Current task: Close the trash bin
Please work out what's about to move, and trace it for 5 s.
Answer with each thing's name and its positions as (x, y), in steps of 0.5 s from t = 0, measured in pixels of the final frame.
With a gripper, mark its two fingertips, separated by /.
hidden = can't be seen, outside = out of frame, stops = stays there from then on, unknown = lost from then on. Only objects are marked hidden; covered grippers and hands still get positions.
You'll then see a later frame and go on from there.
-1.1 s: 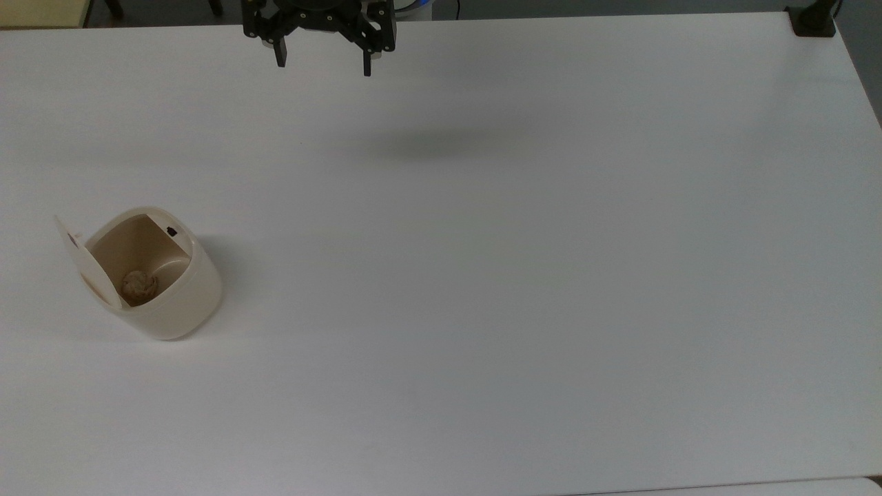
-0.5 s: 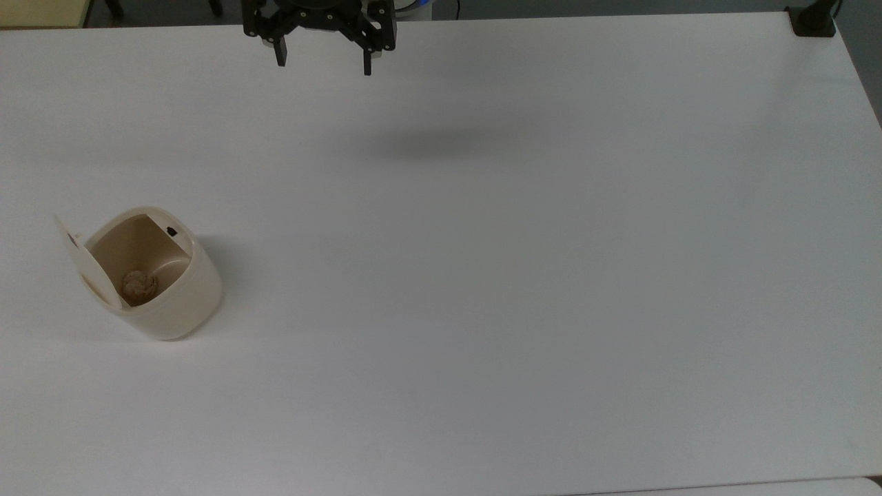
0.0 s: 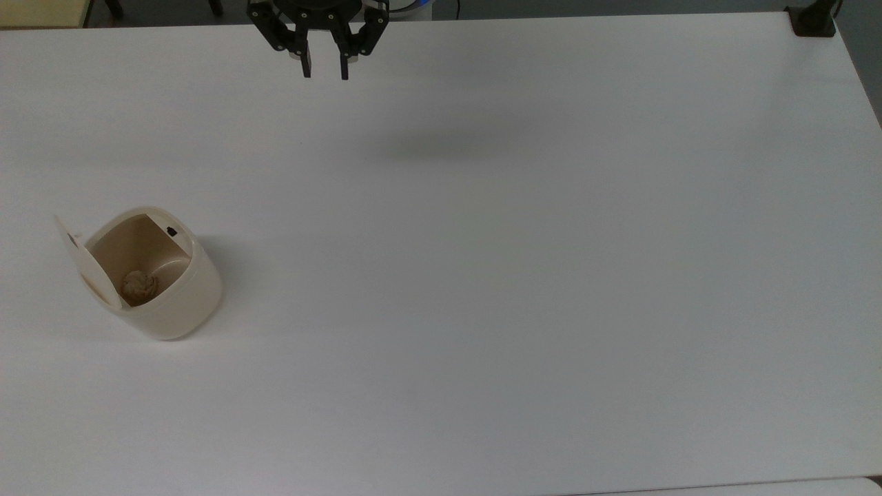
beige trash bin lid: (90, 265) (90, 265) (90, 265) (90, 265) (90, 265) (91, 264) (101, 262) (124, 258) (134, 259) stops
gripper: (308, 72)/(344, 74) (322, 80)/(323, 80) (216, 137)/(217, 137) (92, 180)/(93, 180) (34, 218)/(34, 219) (45, 236)/(47, 237) (69, 241)/(71, 242) (126, 233)/(129, 234) (150, 237)/(152, 238) (153, 239)/(155, 240) (155, 229)/(158, 230)

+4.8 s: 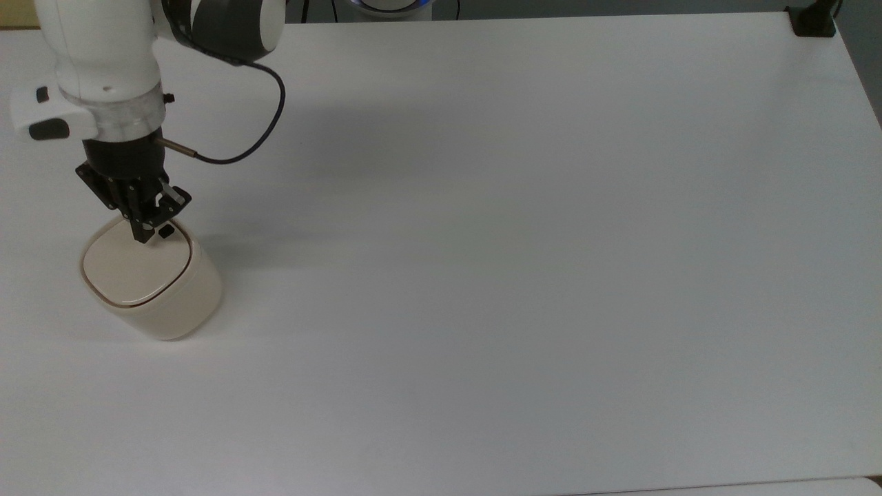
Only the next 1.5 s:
gripper: (147, 238)/(149, 239) (235, 176)/(238, 176) (329, 89)/(332, 89) (326, 71)/(355, 71)

